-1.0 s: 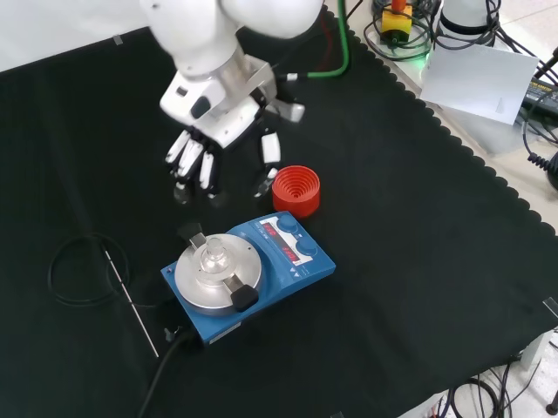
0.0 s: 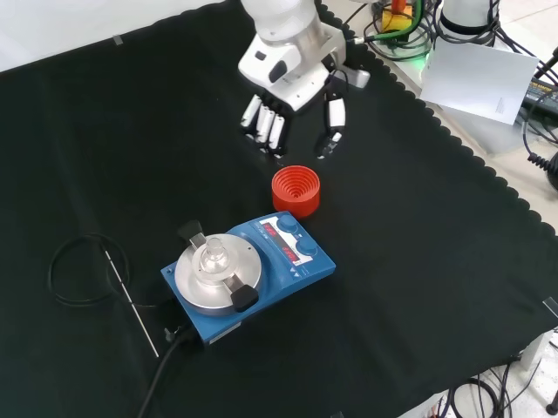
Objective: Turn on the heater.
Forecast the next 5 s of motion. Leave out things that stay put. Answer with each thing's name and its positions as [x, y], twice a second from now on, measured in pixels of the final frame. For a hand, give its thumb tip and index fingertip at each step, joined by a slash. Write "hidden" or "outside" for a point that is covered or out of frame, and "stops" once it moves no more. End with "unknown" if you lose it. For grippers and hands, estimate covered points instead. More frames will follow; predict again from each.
white and black robot hand: [321, 156]/[280, 161] [333, 157]/[292, 169] [333, 165]/[302, 185] [335, 178]/[306, 207] [338, 187]/[309, 223] [336, 193]/[306, 230] [332, 198]/[302, 235] [330, 201]/[299, 238] [328, 202]/[297, 239] stops

